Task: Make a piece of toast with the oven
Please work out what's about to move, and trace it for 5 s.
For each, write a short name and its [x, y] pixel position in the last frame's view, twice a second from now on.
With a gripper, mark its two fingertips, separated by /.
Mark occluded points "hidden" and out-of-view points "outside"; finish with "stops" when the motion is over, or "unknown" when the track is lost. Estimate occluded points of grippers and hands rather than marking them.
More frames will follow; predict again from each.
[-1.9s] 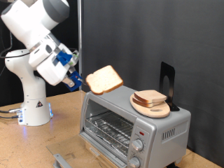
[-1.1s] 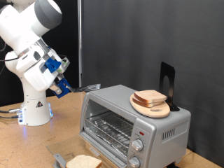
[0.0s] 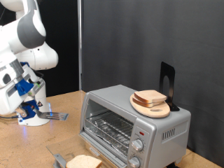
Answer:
slice of bread: [84, 163] [84, 163] [84, 163] [84, 163] [84, 163] [84, 163] [84, 163] [85, 164] [89, 165] stops
metal fork with blue block handle: [40, 112] [37, 124] [35, 135] [37, 141] [41, 144] [45, 145] [48, 145] [54, 147] [56, 148] [52, 151] [49, 155]
gripper: [27, 113]/[32, 107] [21, 124]/[26, 118] [19, 136]/[24, 129] [24, 140]/[29, 133] [29, 142]/[34, 135] [33, 144]/[38, 137] [36, 143]/[42, 136] [41, 144]/[46, 137] [43, 146]/[48, 139] [36, 142]/[40, 135] [34, 144]/[39, 138]

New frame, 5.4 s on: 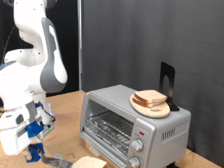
metal fork with blue block handle: [46, 158] [42, 167] [43, 167] [44, 167] [43, 167] [41, 167] [43, 167] [43, 166] [42, 164] [42, 164] [43, 166]
gripper: [33, 156]/[39, 150] [28, 167]/[35, 161] outside/[36, 164] outside/[38, 163] outside/[33, 162] outside/[33, 163] outside/[35, 163] [30, 165]/[35, 159] [27, 163]/[33, 157] [30, 163]/[36, 157] [30, 166]/[35, 160]

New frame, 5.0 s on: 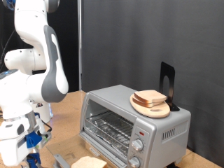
slice of bread: [89, 165] [89, 165] [89, 165] [90, 165] [90, 164] [91, 164] [92, 164] [93, 164] [94, 163] [98, 162] [99, 162]
metal fork with blue block handle: [43, 166] [45, 166] [47, 167] [47, 166] [48, 166] [48, 166] [49, 166] [51, 165] [54, 165] [57, 163] [53, 163]
gripper: [30, 166]/[35, 160] [32, 167]/[37, 160] [34, 166]/[39, 160] [37, 165]/[42, 158] [33, 165]/[39, 159] [36, 164]/[41, 158] [39, 164]/[43, 158] [36, 164]/[41, 159] [41, 164]/[45, 158] [47, 160]/[50, 155] [39, 160]/[43, 155]

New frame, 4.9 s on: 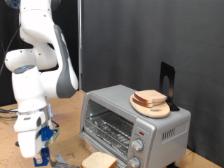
slice of bread: [99, 162] [99, 162] [99, 162] [102, 162] [106, 162] [107, 163] [108, 163] stops
metal fork with blue block handle: [54, 162] [49, 163] [53, 163] [59, 161] [63, 160] [63, 160] [63, 159] [66, 158] [71, 158] [71, 163] [66, 167]
gripper: [42, 160]/[45, 154] [36, 161]/[40, 155] [40, 160]/[43, 155] [47, 159]/[51, 153] [51, 158]/[55, 152] [55, 157]/[58, 151] [46, 158]/[50, 153] [55, 156]/[59, 151] [57, 155]/[61, 150] [61, 162]/[65, 157] outside/[57, 164]

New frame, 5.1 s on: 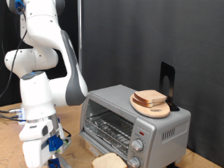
slice of bread: [109, 163] [109, 163] [109, 163] [109, 163] [105, 159] [100, 155] [96, 154] [93, 154] stops
metal fork with blue block handle: [65, 167] hidden hidden hidden [74, 165] [69, 161] [63, 161] [57, 161] [55, 161] stops
gripper: outside/[55, 165] outside outside outside/[63, 167] [63, 165]/[66, 159] [58, 159]/[60, 153] [50, 159]/[53, 153] [44, 159]/[47, 153] [39, 158]/[42, 153] [38, 158]/[41, 153] [42, 158]/[45, 153]

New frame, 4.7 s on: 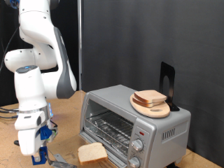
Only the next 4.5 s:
slice of bread: [92, 153] [92, 153] [90, 151] [86, 148] [83, 144] [83, 138] [88, 131] [92, 130] [89, 131] [87, 131]
metal fork with blue block handle: [52, 161] [55, 160] [58, 158] [59, 153] [59, 145] [64, 135] [71, 129] [73, 128] [71, 130] [68, 130]
gripper: [40, 158]/[43, 153] [44, 157]/[47, 153] [47, 156]/[50, 151] [48, 151]/[50, 146] [46, 145]/[48, 140] [53, 134]/[54, 128] [61, 128]/[62, 122] [63, 127]/[65, 122] [59, 129]/[61, 124] [56, 131]/[58, 126]

